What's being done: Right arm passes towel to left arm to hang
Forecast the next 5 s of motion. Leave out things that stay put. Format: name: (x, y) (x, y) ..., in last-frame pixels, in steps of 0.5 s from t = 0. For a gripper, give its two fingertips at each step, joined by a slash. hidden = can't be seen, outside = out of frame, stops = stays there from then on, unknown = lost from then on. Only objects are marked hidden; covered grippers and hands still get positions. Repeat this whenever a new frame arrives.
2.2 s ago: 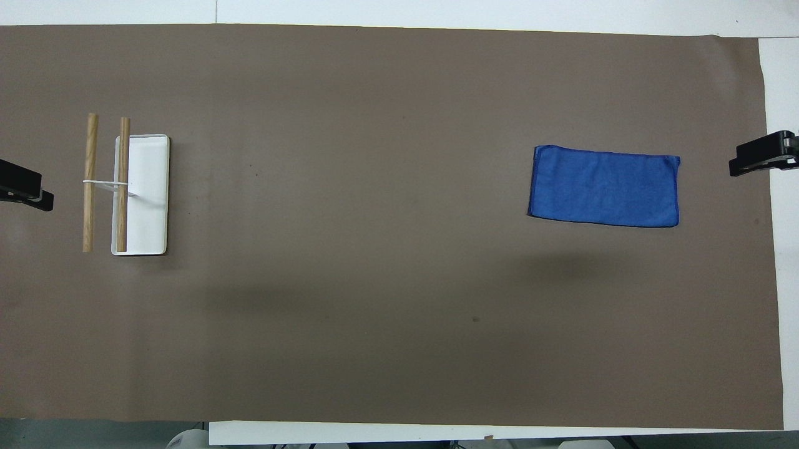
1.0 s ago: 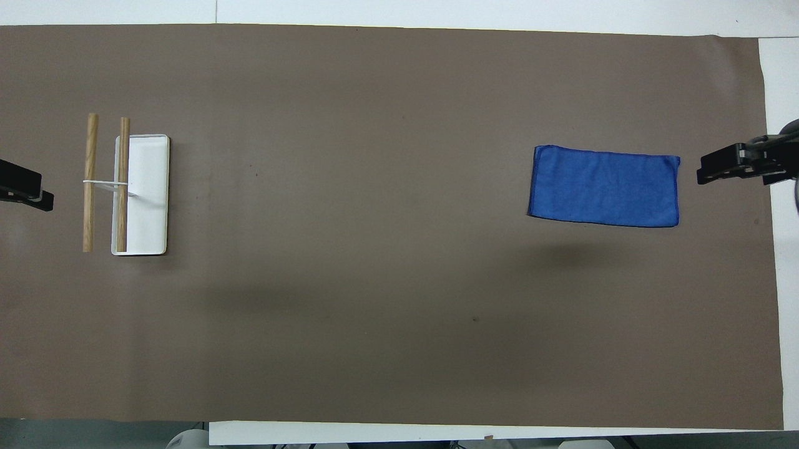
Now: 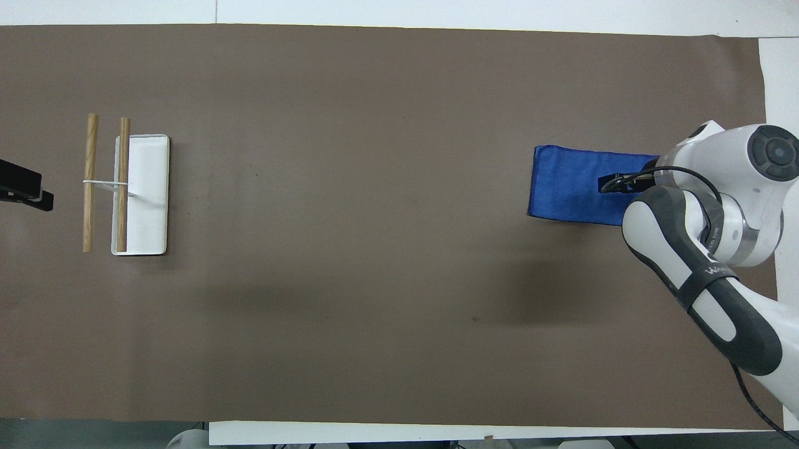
blue towel: (604, 186) (604, 186) (604, 186) (598, 187) (576, 192) (501, 202) (387, 199) (290, 181) (245, 182) (238, 193) (239, 192)
robot's left gripper: (44, 202)/outside (44, 202)/outside (44, 202)/outside (44, 202)/outside (44, 202)/outside (55, 189)/outside (131, 151)/(112, 210) (189, 141)/(187, 203) (209, 133)/(211, 192) (202, 123)/(206, 183) (223, 135)/(224, 187)
robot's right gripper: (646, 186)/(603, 187) (633, 187)/(599, 188) (630, 189)/(598, 190) (616, 188)/(612, 188) (599, 190)/(596, 189) (516, 193)/(513, 190) (411, 179)/(409, 175) (314, 163)/(314, 159) (275, 174)/(275, 170) (269, 180)/(268, 176) (269, 182)/(269, 177)

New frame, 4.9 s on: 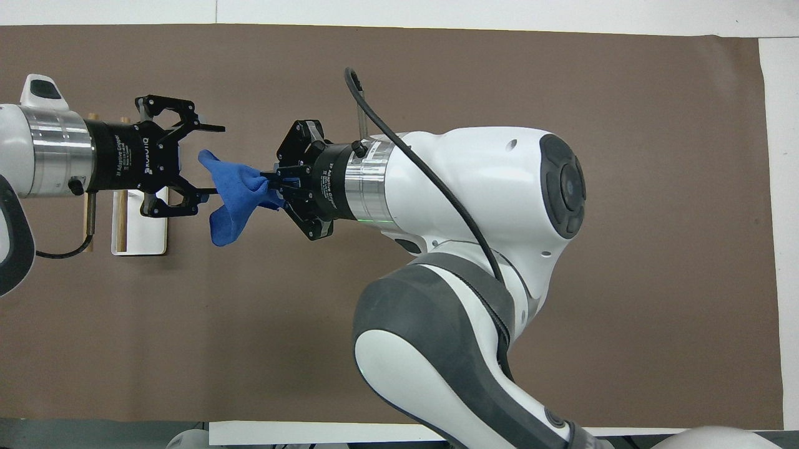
blue towel: (238, 192) (240, 193) (240, 197) (240, 196) (238, 189) (224, 176) (201, 178) (161, 168) (165, 165) (145, 171) (123, 165)
robot's left gripper: (218, 131)/(220, 187) (229, 150)/(227, 195) (236, 171)/(234, 191) (233, 178)/(233, 179) (229, 174)/(229, 175) (213, 150)/(213, 152) (160, 142)/(160, 144) (135, 146)/(135, 147) (127, 139)/(127, 141) (97, 146)/(98, 147) (53, 131)/(54, 133)
robot's right gripper: (269, 181)/(268, 177) (270, 182)/(269, 177) (270, 182)/(269, 178) (270, 182)/(269, 178) (274, 194)/(269, 163) (313, 210)/(285, 147) (453, 186)/(400, 163) (633, 157)/(575, 150) (763, 171)/(698, 167) stops

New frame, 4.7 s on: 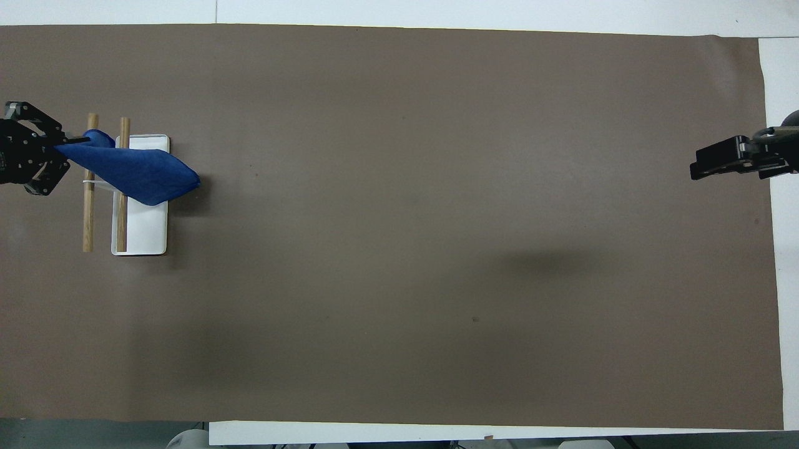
blue towel: (134, 168) (117, 163) (103, 159) (87, 153) (76, 144) (82, 145) (94, 153) (98, 157) (114, 160) stops
robot's left gripper: (81, 139)/(82, 141) (49, 130)/(49, 131) (33, 124)/(33, 125) outside outside outside (11, 132)/(10, 133) (12, 157)/(11, 159) (2, 151)/outside outside outside

